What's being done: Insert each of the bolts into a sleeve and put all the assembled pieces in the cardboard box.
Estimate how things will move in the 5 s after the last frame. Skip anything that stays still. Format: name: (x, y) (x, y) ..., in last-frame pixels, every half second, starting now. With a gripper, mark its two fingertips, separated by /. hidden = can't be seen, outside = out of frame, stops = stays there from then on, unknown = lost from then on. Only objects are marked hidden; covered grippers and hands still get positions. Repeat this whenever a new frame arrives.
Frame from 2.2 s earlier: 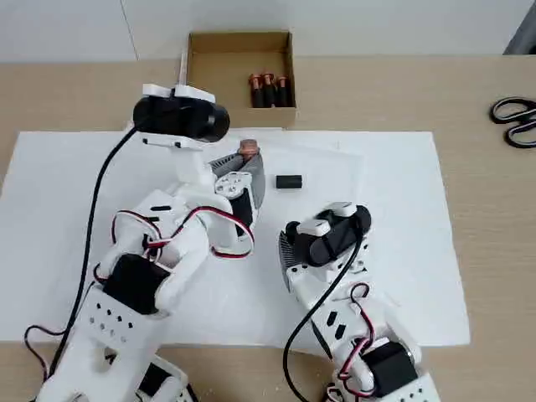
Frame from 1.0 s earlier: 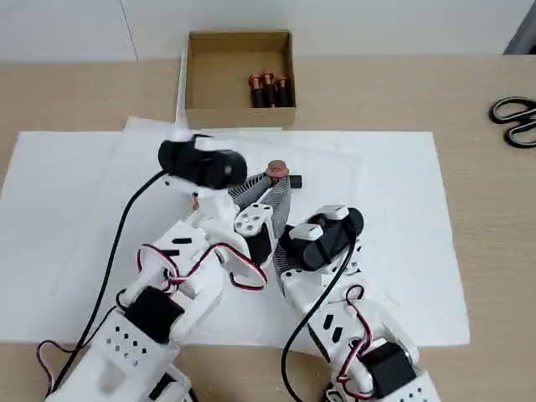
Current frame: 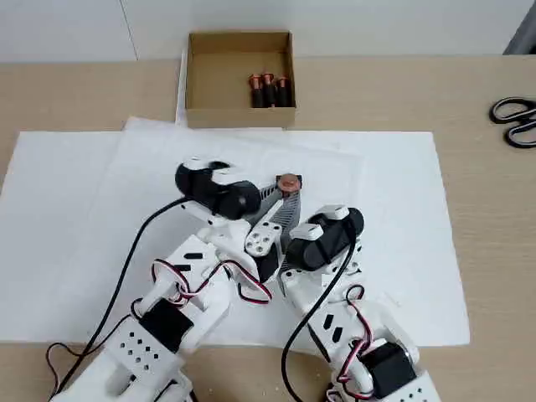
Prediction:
copper bolt: (288, 185) (287, 197) (285, 208) (283, 219) hidden hidden hidden hidden hidden hidden hidden
left gripper: (280, 186)/(297, 189) (278, 198)/(296, 201) (276, 209)/(294, 213) (274, 216)/(292, 225) (203, 209)/(237, 214) (112, 199)/(164, 184) (104, 211)/(154, 193) (106, 223)/(157, 202) stops
right gripper: (281, 237)/(297, 229) (280, 237)/(297, 229) (280, 237)/(296, 230) (279, 238)/(296, 230) (295, 232)/(312, 225) (315, 208)/(331, 202) (295, 129)/(311, 124) (250, 80)/(265, 75) (237, 94)/(252, 89) (230, 104)/(247, 98) (234, 95)/(255, 88)

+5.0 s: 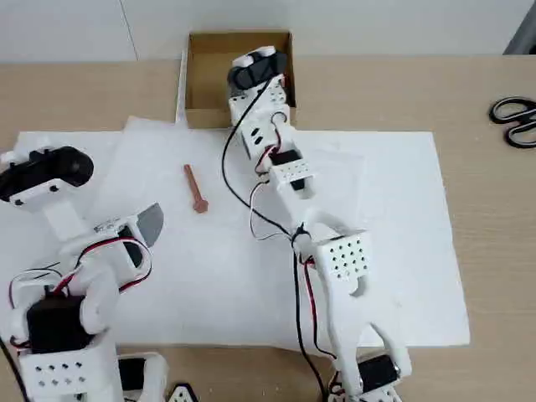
right gripper: (234, 95)/(255, 88) (258, 23)/(283, 18) (283, 90)/(309, 85) (308, 156)/(335, 151) (327, 207)/(354, 204) (318, 197)/(342, 200) (310, 187)/(331, 197) (296, 178)/(316, 193) (276, 175)/(298, 193) (276, 179)/(300, 195) (278, 179)/(301, 194)

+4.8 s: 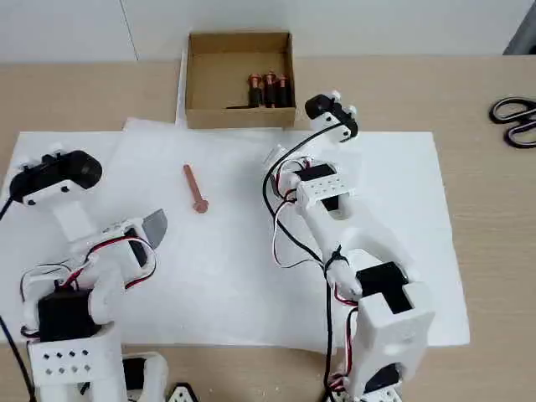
black sleeve: hidden hidden hidden hidden (312, 182) (313, 183) (318, 184) (322, 192) (315, 202) (312, 211) (312, 214)
right gripper: (276, 180)/(301, 194) (280, 178)/(301, 193) (299, 176)/(320, 191) (306, 175)/(327, 189) (304, 170)/(324, 189) (303, 171)/(324, 190) (308, 173)/(327, 193) (312, 178)/(327, 202) (303, 184)/(317, 213) (300, 191)/(313, 221) (301, 197)/(313, 224)

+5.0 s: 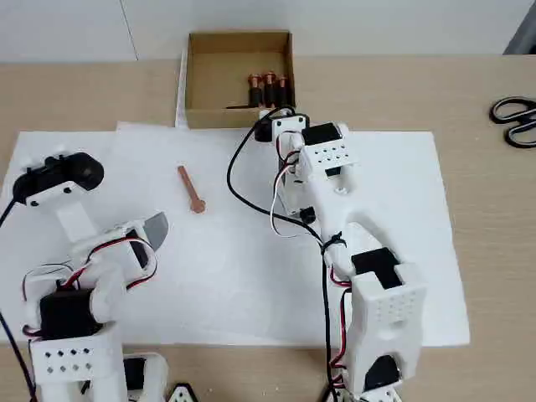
copper bolt: (192, 190) (192, 190) (188, 190) (185, 189) (184, 189) (184, 189) (183, 190) (179, 192) (179, 191) (163, 170) (179, 196)
black sleeve: (312, 214) (312, 216) (313, 219) (319, 212) (325, 206) (326, 205) (326, 205) (326, 205) (326, 205) (326, 205) (336, 204)
thin white sheet: (229, 234) (229, 234) (224, 234) (220, 237) (219, 237) stops
left gripper: (113, 230)/(163, 212) (113, 230)/(163, 212) (113, 230)/(163, 212) (111, 230)/(161, 212) (117, 220)/(165, 211) (156, 202)/(199, 200) (169, 203)/(197, 201) (170, 208)/(192, 206) (171, 205)/(186, 203) (157, 183)/(170, 183) (165, 200)/(172, 209)
right gripper: (301, 197)/(313, 224) (307, 207)/(314, 224) (309, 210)/(316, 227) (315, 204)/(321, 221) (321, 198)/(327, 214) (322, 197)/(328, 213) (322, 197)/(328, 213) (322, 197)/(328, 213) (322, 197)/(328, 213) (322, 197)/(328, 213) (333, 195)/(338, 211)

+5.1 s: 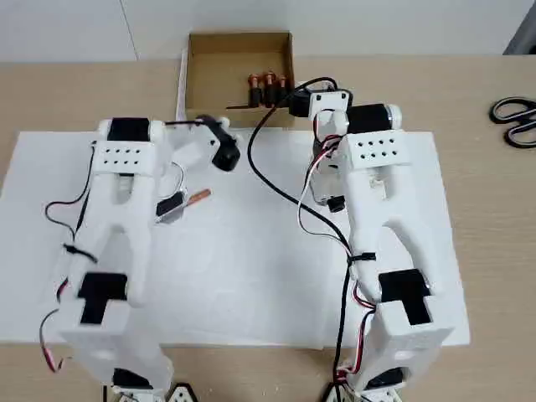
left gripper: (167, 205)/(173, 217) (170, 206)/(176, 217) (167, 198)/(173, 213) (116, 155)/(139, 153) (140, 199)/(166, 184) (157, 220)/(180, 201) (171, 223)/(186, 201) (173, 222)/(187, 201) (173, 221)/(187, 201) (175, 223)/(189, 201) (177, 225)/(192, 201)

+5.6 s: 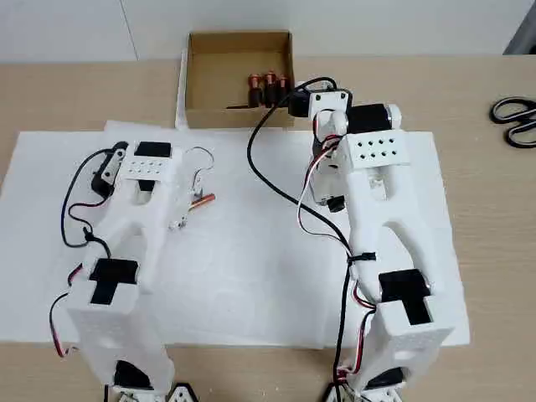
copper bolt: (188, 209) (195, 224) (200, 238) (199, 240) (199, 240) (199, 240) (199, 240) (199, 240) (199, 240) (198, 239) (197, 236)
thin white sheet: (215, 237) (206, 246) (198, 254) (197, 255) (197, 255) (197, 255) (197, 255) (197, 255) (197, 255) (196, 254) (195, 251)
left gripper: (179, 227)/(196, 201) (177, 218)/(190, 206) (172, 211)/(183, 210) (168, 215)/(178, 215) (170, 220)/(182, 217) (164, 227)/(181, 220) (174, 249)/(193, 242) (173, 240)/(189, 236) (181, 247)/(204, 234) (184, 248)/(209, 231) (183, 244)/(207, 228)

